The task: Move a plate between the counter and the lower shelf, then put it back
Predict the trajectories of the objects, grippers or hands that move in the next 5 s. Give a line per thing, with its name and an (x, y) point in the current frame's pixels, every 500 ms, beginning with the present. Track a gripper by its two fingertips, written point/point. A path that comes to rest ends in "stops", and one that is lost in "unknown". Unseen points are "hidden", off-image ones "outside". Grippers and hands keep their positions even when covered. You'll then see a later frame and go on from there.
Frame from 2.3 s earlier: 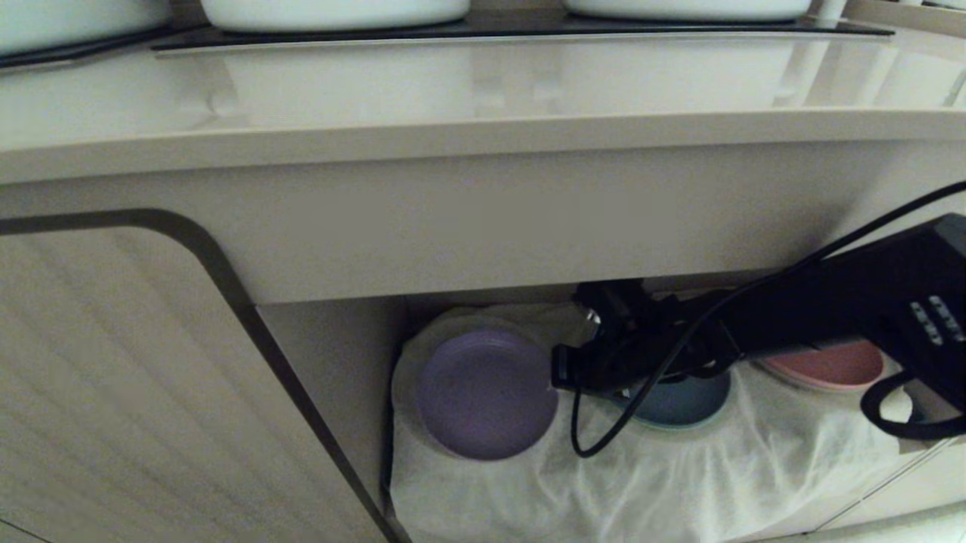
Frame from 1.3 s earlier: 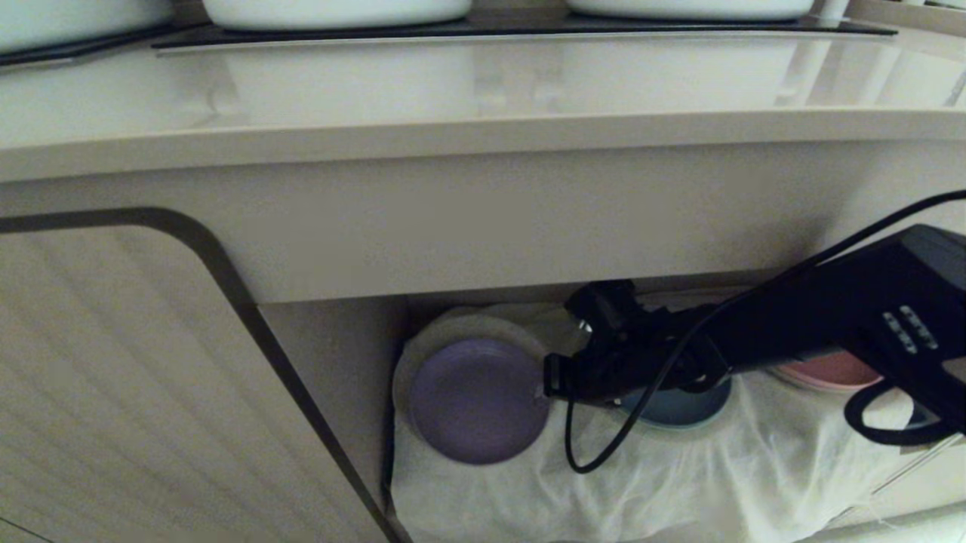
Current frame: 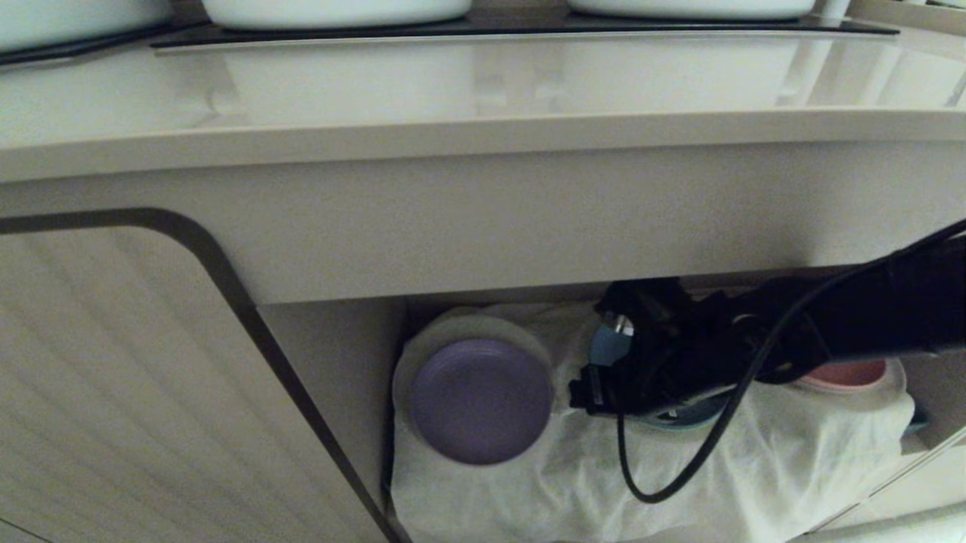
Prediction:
robot's right gripper: (555, 411)/(616, 416) (597, 456)/(667, 455) (631, 479)/(706, 475) (666, 502)/(722, 498) (718, 522)/(721, 522) (738, 534)/(741, 534) (764, 530)/(767, 530) (841, 533)/(845, 533) (924, 514)/(928, 515) outside outside

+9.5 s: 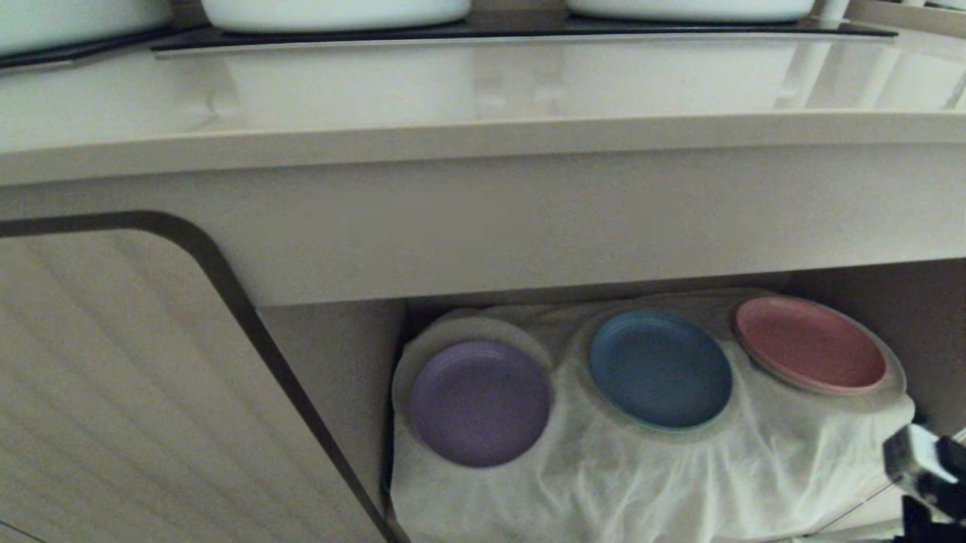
robot's right gripper: outside (674, 537)/(675, 534) (619, 493)/(620, 491) (586, 466)/(587, 465) (561, 450)/(562, 450) (541, 450)/(543, 449) (539, 440)/(543, 440) (522, 423)/(559, 426) (512, 409)/(563, 413) (507, 406)/(563, 410) (498, 397)/(555, 401)

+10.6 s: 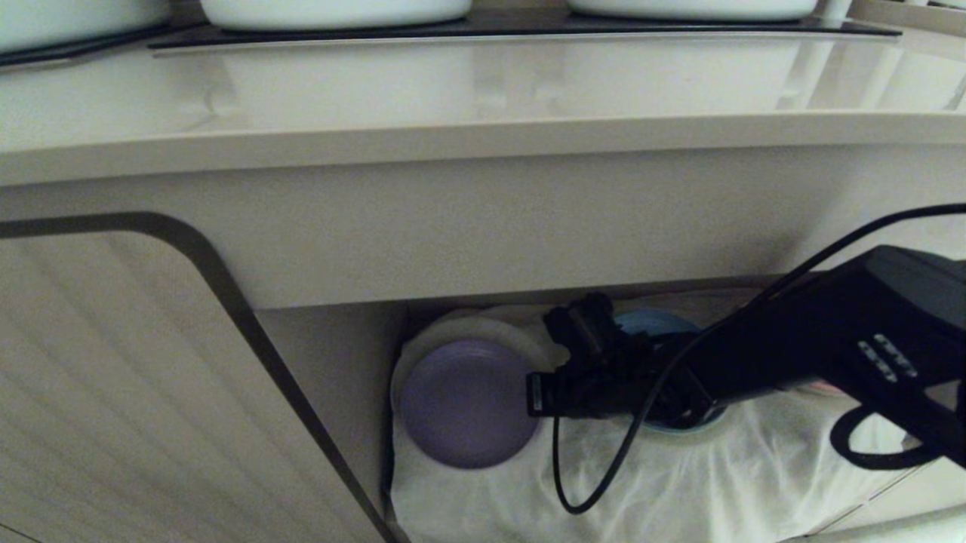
purple plate: (471, 404) (476, 413) (486, 416) (509, 419) (531, 422) (556, 427) (591, 441) (626, 459) (660, 484) (695, 512) (724, 539)
robot's right gripper: (532, 402)/(535, 402) (539, 404)/(542, 404) (549, 399)/(552, 399) (568, 406)/(571, 406) (588, 406)/(591, 406) (620, 414)/(623, 415) (658, 431)/(661, 431) (700, 454)/(704, 455) (739, 479)/(742, 480) (787, 515)/(791, 516) outside

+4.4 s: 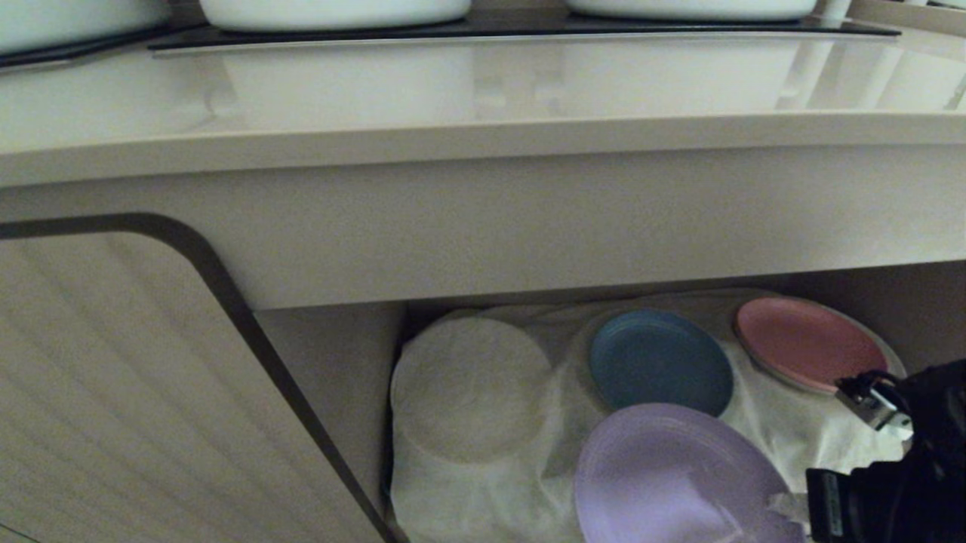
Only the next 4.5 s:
purple plate: (690, 507) (718, 534) (736, 541) (744, 541) stops
robot's right gripper: (774, 506)/(778, 507) outside outside outside outside stops

